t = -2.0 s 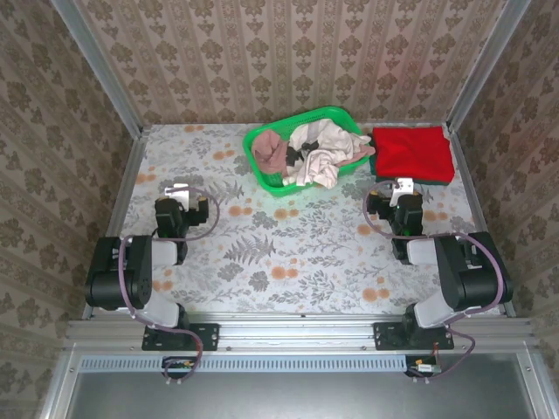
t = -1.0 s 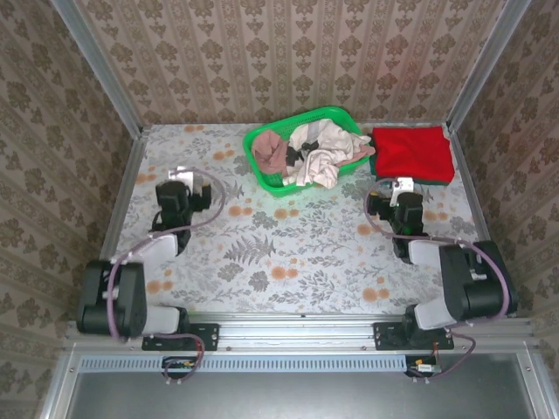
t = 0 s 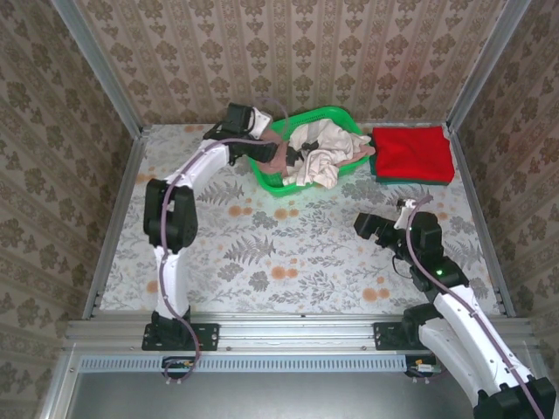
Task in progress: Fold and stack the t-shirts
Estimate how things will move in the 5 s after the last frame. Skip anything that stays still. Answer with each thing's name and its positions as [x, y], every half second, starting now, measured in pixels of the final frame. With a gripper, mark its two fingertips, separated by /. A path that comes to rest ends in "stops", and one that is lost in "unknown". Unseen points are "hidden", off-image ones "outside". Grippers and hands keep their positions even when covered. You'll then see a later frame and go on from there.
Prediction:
green plastic basket: [306, 151] [306, 151] [305, 152] [302, 163] [262, 166] [219, 168] [179, 170] [165, 166] [150, 162] [143, 161] [143, 161]
white t-shirt with robot print: [321, 152] [321, 152] [320, 154] [316, 166] [277, 164] [234, 160] [195, 157] [179, 155] [163, 152] [155, 151] [155, 151]
dusty pink t-shirt: [295, 153] [295, 153] [295, 154] [290, 165] [256, 169] [219, 173] [185, 176] [171, 173] [156, 169] [148, 167] [148, 167]
robot's left gripper: [251, 140]/[272, 150] [256, 147]/[274, 158] [235, 136]/[252, 140] [242, 150]/[247, 150] [162, 198]/[166, 195] [129, 210]/[137, 200] [191, 170]/[221, 175] [204, 194]/[215, 198] [186, 182]/[189, 183] [173, 175]/[190, 178] [149, 153]/[181, 150]
robot's right gripper: [358, 216]/[383, 222] [358, 230]/[383, 237] stops

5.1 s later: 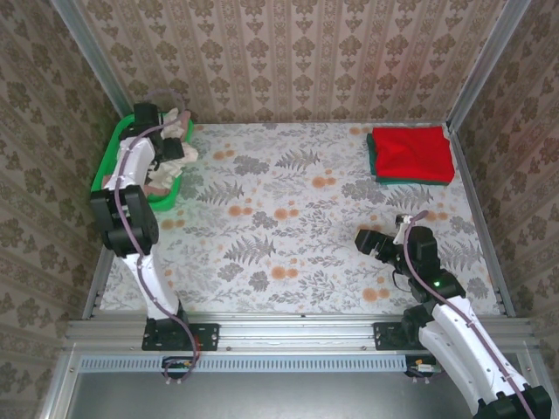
white t-shirt with robot print: [155, 151] [164, 148] [212, 124] [281, 186] [279, 227] [279, 227] [277, 223] [269, 205] [266, 195] [263, 191] [263, 189]
robot's left gripper: [153, 158]/[176, 153] [168, 145]/[170, 145] [215, 74]/[216, 74] [244, 96]/[245, 97] [192, 165]/[223, 164] [237, 171]/[257, 189] [245, 185]/[248, 187] [214, 173]/[228, 178] [239, 180]/[252, 190] [236, 175]/[237, 175] [183, 138]/[183, 138]
robot's right gripper: [359, 233]/[383, 240] [359, 232]/[382, 238] [348, 209]/[369, 214] [339, 208]/[359, 207] [331, 216]/[351, 218] [300, 271]/[322, 261] [311, 255]/[321, 251] [303, 179]/[319, 174] [313, 234]/[335, 229] [311, 219]/[314, 219] [359, 165]/[360, 165]

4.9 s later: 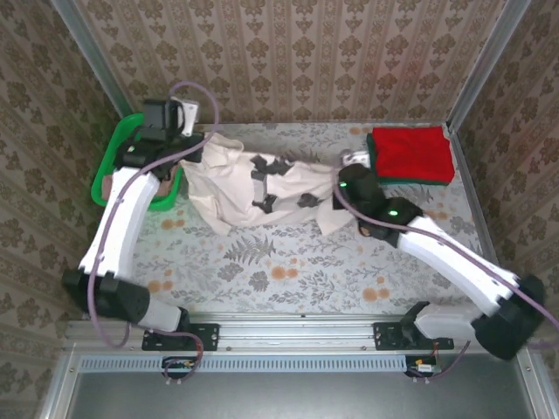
white t-shirt with robot print: [259, 186] [278, 203] [286, 209] [286, 209] [286, 209] [287, 208] [289, 206] [286, 216] stops
robot's left gripper: [194, 141]/[194, 141] [194, 175]/[206, 175] [200, 202]/[223, 201] [226, 257]/[246, 258] [260, 257]/[282, 265] [272, 261]/[272, 261] [248, 225]/[253, 227] [221, 249]/[252, 258] [228, 277]/[252, 282] [240, 273]/[249, 274] [235, 261]/[238, 261]
robot's right gripper: [345, 182]/[345, 182] [352, 158]/[359, 158] [360, 190]/[379, 191] [373, 200]/[388, 206] [371, 202]/[382, 206] [377, 202]/[378, 202] [386, 190]/[387, 191] [404, 204]/[404, 204] [362, 186]/[385, 189] [329, 243]/[346, 241] [327, 210]/[328, 210]

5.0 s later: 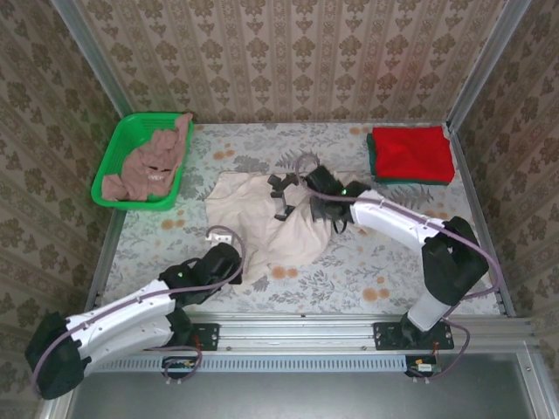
robot's left gripper: [234, 261]/[238, 261] [225, 271]/[242, 272] [233, 276]/[253, 279] [234, 273]/[244, 273] [227, 273]/[251, 273] [237, 267]/[242, 267] [233, 263]/[233, 263] [230, 266]/[233, 266] [228, 273]/[244, 272] [220, 270]/[239, 270] [216, 279]/[233, 278]
robot's right gripper: [326, 208]/[327, 208] [315, 200]/[333, 197] [317, 207]/[331, 205] [356, 193]/[365, 192] [320, 200]/[334, 200] [318, 197]/[321, 198] [346, 184]/[347, 184] [364, 196]/[378, 197] [356, 219]/[367, 221] [358, 215]/[363, 216] [365, 203]/[365, 203]

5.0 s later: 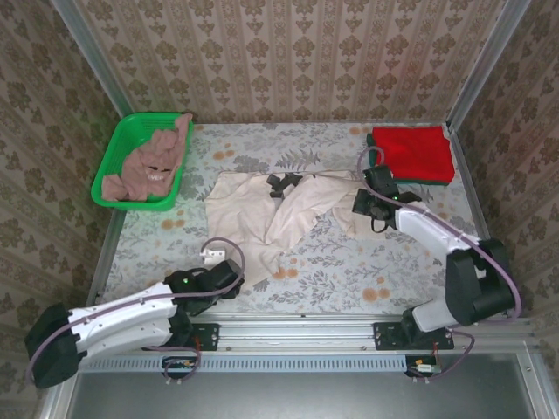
white t-shirt with robot print: [286, 216] [286, 216] [287, 216] [286, 209] [265, 165] [267, 156] [269, 146] [269, 133] [263, 124] [276, 170] [286, 199]
robot's left gripper: [216, 279]/[233, 278] [226, 285]/[240, 285] [227, 286]/[233, 286] [219, 243]/[219, 243] [169, 68]/[169, 68] [140, 40]/[140, 40] outside [150, 25]/[150, 25] [136, 84]/[136, 84] [209, 232]/[209, 232] [202, 245]/[202, 245]
robot's right gripper: [365, 203]/[365, 203] [375, 202]/[376, 202] [378, 201]/[378, 201] [362, 194]/[362, 194] [367, 84]/[367, 84] [398, 34]/[398, 34] [411, 37]/[412, 37] [387, 45]/[387, 45] [389, 88]/[389, 88] [370, 226]/[374, 227] [380, 186]/[396, 190]

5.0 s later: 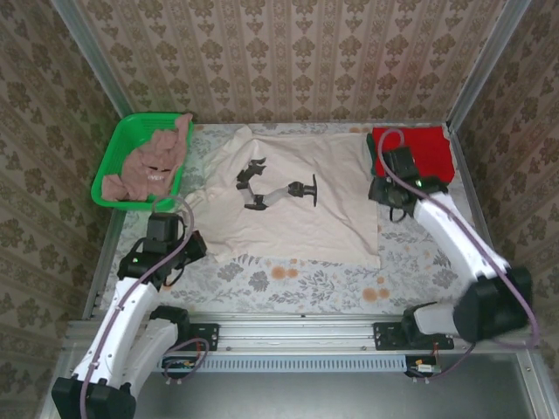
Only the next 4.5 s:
white t-shirt with robot print: [286, 199] [286, 199] [284, 203] [285, 205] [286, 207] [286, 209] [284, 213] stops
folded red t-shirt: [412, 154] [412, 154] [433, 154] stops
folded dark green t-shirt: [408, 159] [408, 159] [427, 161] stops
robot's left gripper: [201, 244]/[201, 244] [198, 248]/[207, 244] [168, 224]/[191, 216] [205, 220]/[226, 216] [226, 222]/[242, 219] [232, 252]/[250, 249] [217, 178]/[235, 174] [230, 155]/[235, 154] [221, 137]/[233, 135] [224, 155]/[241, 154]
robot's right gripper: [378, 191]/[394, 195] [401, 150]/[413, 154] [427, 156]/[439, 160] [405, 149]/[426, 152] [323, 238]/[342, 235] [343, 258]/[363, 258] [319, 236]/[339, 235] [329, 249]/[349, 248] [336, 253]/[357, 253] [332, 233]/[353, 233]

